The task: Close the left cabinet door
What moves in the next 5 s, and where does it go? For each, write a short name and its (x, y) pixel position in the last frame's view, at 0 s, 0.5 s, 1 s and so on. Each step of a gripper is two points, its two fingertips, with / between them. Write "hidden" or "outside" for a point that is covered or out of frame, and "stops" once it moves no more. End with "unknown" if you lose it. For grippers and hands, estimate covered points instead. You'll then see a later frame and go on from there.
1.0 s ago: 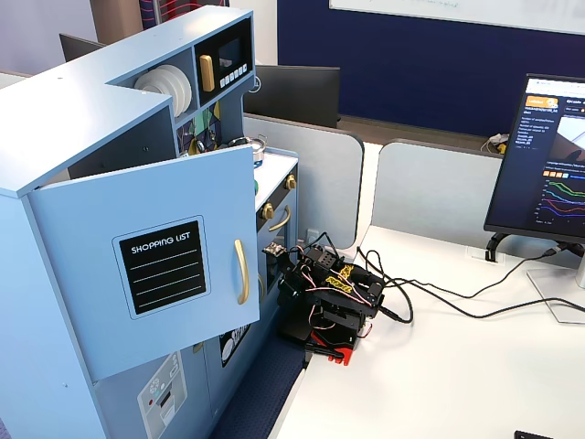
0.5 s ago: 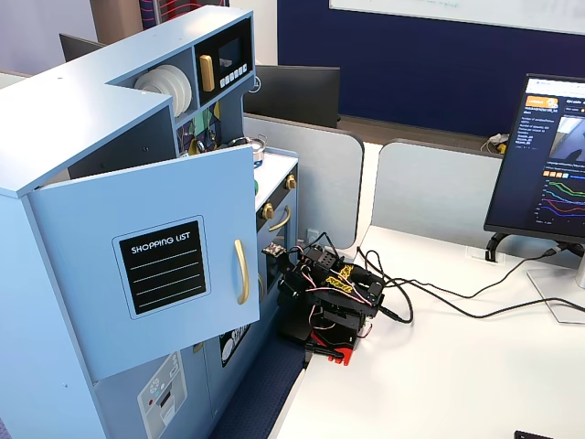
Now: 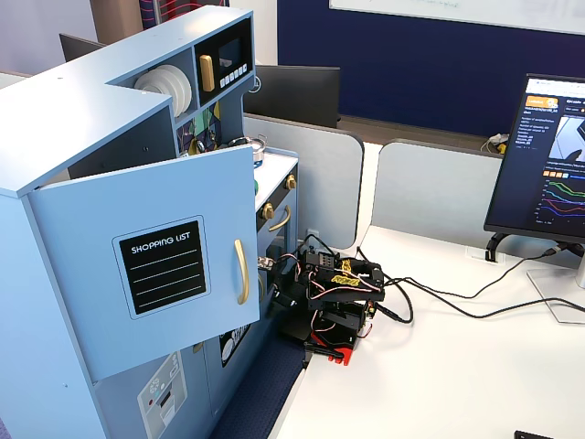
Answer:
blue cabinet door with shopping list: (157, 256) (157, 256) (157, 256) (155, 254) (152, 251) (149, 248) (134, 240) (121, 235) stops
black robot gripper: (263, 314)/(267, 317) (243, 304)/(250, 310) (262, 302)/(272, 309) (257, 302)/(268, 310) (236, 303)/(247, 312) (216, 305)/(227, 314) (180, 283)/(186, 294) (154, 264)/(157, 276) (199, 271)/(204, 281) (246, 290)/(248, 296) (271, 302)/(274, 307)

